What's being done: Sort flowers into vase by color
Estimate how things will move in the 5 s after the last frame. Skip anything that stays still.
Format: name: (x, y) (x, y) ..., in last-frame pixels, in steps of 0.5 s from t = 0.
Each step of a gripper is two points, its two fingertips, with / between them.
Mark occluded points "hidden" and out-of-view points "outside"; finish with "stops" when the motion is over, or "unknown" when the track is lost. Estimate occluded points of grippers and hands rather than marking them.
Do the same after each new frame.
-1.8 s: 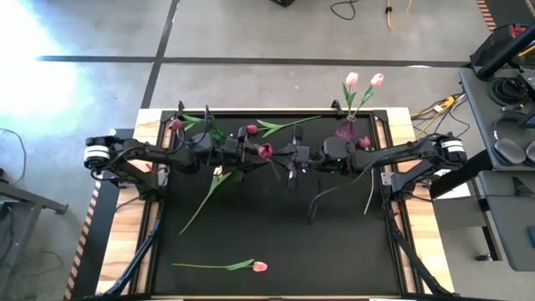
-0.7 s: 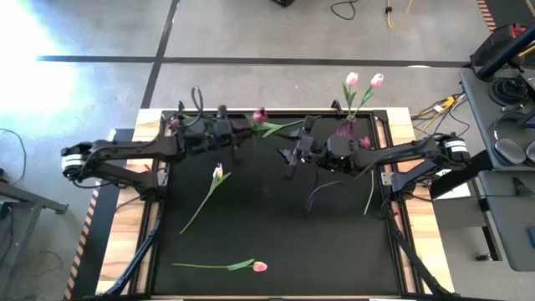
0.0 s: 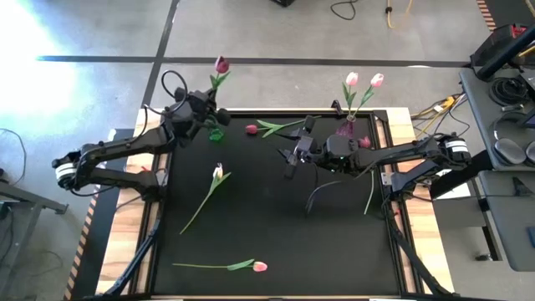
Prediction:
dark purple tulip: (218, 83) (215, 82) (215, 85) (214, 89) (216, 96) (220, 105) stops
left gripper: (212, 91)/(215, 93) (210, 89)/(212, 91) (209, 92)/(211, 94) (209, 96)/(211, 98) (207, 95)/(216, 105) (202, 89)/(223, 117) (209, 106)/(224, 134) (223, 155)/(225, 173) (212, 171)/(219, 186) (202, 188)/(214, 198) (203, 196)/(206, 198)
right gripper: (276, 134)/(277, 150) (276, 134)/(277, 150) (276, 134)/(277, 150) (276, 134)/(277, 150) (276, 134)/(277, 150) (275, 136)/(277, 152) (275, 140)/(277, 154) (276, 146)/(277, 157) (278, 151)/(278, 158) (280, 156)/(279, 160) (280, 157)/(279, 161)

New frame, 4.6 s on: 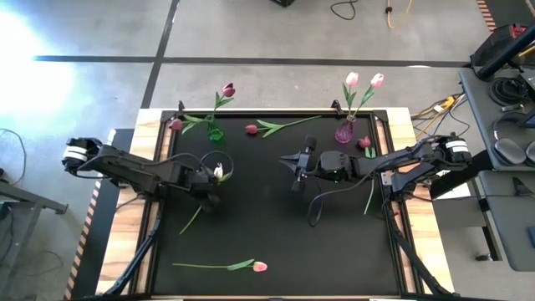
pale pink tulip: (207, 195) (212, 192) (250, 178) (278, 163) (280, 158) (282, 155) (284, 158) (289, 153) (316, 135) (342, 116) (359, 103)
left gripper: (200, 191)/(213, 201) (210, 194)/(213, 196) (245, 183)/(246, 186) (275, 171)/(275, 173) (277, 166)/(277, 169) (280, 164)/(280, 167) (281, 165)/(281, 170) stops
right gripper: (280, 157)/(279, 161) (281, 159)/(280, 162) (285, 166)/(285, 168) (283, 164)/(283, 169) (285, 160)/(283, 168) (286, 158)/(282, 167) (284, 161)/(282, 168) (288, 159)/(287, 162) (313, 139)/(312, 142) (339, 120)/(337, 122) (356, 107)/(354, 110)

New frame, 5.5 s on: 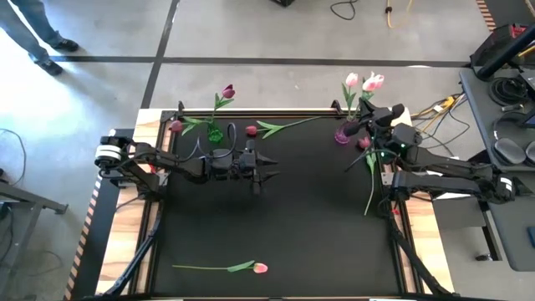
pale pink tulip: (364, 100) (366, 98) (366, 101) (367, 104) (361, 110) (358, 115) (355, 120) (348, 120) stops
right gripper: (362, 100)/(359, 101) (363, 98)/(360, 100) (364, 101)/(361, 103) (364, 104)/(362, 105) (360, 108)/(358, 110) (358, 112)/(355, 115) (357, 110)/(350, 120) (362, 115)/(354, 134) (370, 132)/(364, 150) (370, 151)/(363, 163) (374, 162)/(361, 165)

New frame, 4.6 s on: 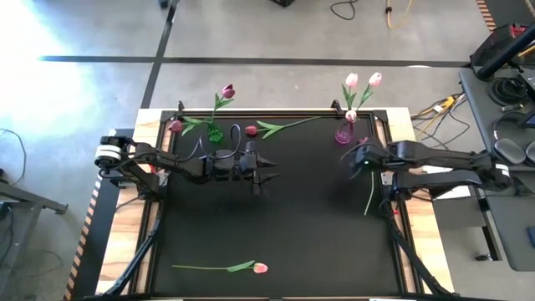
dark red tulip: (369, 172) (369, 172) (369, 172) (369, 172) (367, 168) (368, 157) (364, 148) (360, 138) (336, 149) (312, 153) (289, 153)
left gripper: (278, 165)/(279, 175) (278, 165)/(279, 175) (278, 165)/(279, 175) (278, 165)/(279, 175) (278, 165)/(279, 175) (277, 165)/(277, 174) (275, 160)/(276, 169) (273, 156)/(274, 164) (269, 151)/(269, 159) (266, 149)/(266, 158) (264, 147)/(264, 157)
right gripper: (371, 156)/(359, 163) (374, 164)/(361, 166) (374, 166)/(365, 167) (373, 167)/(368, 168) (371, 164)/(367, 165) (371, 154)/(368, 155) (368, 147)/(365, 148) (364, 140)/(362, 142) (340, 149)/(338, 151) (316, 150)/(314, 153) (294, 149)/(292, 151)

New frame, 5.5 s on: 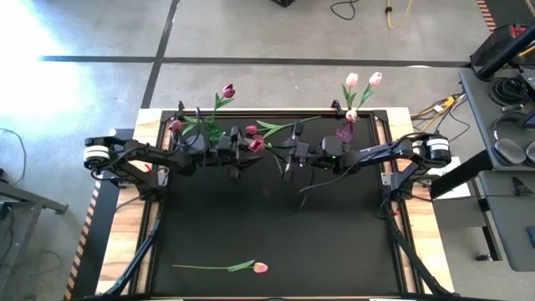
dark red tulip: (266, 154) (265, 155) (265, 156) (266, 156) (258, 146) (246, 131) (234, 116) (222, 102) (213, 92) stops
left gripper: (262, 145)/(262, 157) (265, 146)/(266, 158) (269, 147)/(269, 158) (272, 152)/(272, 157) (264, 145)/(264, 149) (249, 132)/(250, 134) (234, 118)/(235, 120) (218, 106)/(220, 108) (205, 97)/(208, 99) stops

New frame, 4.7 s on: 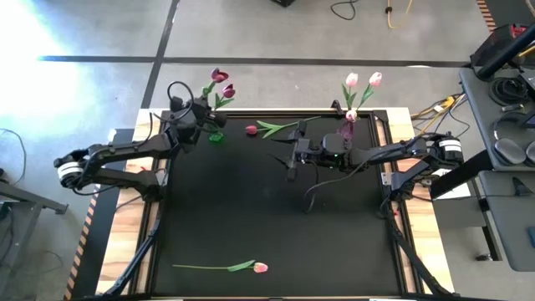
dark red tulip: (211, 92) (210, 95) (211, 92) (212, 96) (210, 102) (207, 104) (209, 106) stops
left gripper: (204, 97)/(206, 99) (204, 100)/(207, 102) (205, 99)/(207, 100) (204, 100)/(207, 102) (205, 103)/(208, 105) (205, 103)/(208, 105) (202, 97)/(213, 109) (197, 93)/(216, 116) (196, 129)/(215, 147) (198, 190)/(215, 195) (204, 248)/(218, 242)
right gripper: (271, 139)/(269, 153) (271, 139)/(269, 153) (271, 139)/(269, 153) (271, 139)/(269, 154) (271, 140)/(269, 154) (271, 140)/(270, 155) (270, 141)/(270, 157) (270, 142)/(272, 158) (270, 149)/(272, 163) (271, 161)/(272, 169) (271, 176)/(271, 178)

